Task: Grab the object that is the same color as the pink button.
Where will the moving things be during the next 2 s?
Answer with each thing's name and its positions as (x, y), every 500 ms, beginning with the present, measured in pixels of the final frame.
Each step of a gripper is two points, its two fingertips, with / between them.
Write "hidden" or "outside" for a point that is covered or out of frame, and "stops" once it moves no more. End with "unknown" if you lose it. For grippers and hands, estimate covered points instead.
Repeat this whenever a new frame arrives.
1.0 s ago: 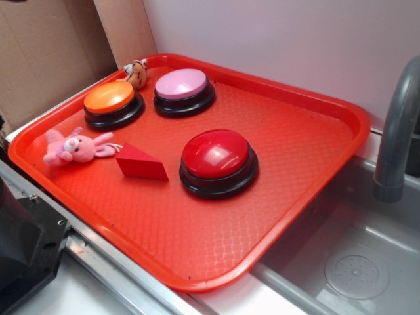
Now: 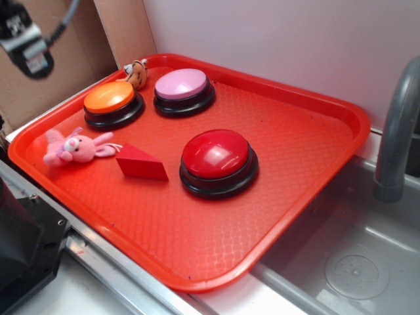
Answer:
robot's right gripper: (18, 45)/(43, 65) (47, 97)/(63, 127) (70, 127)/(82, 159) (70, 142)/(81, 174) (73, 151)/(81, 171)

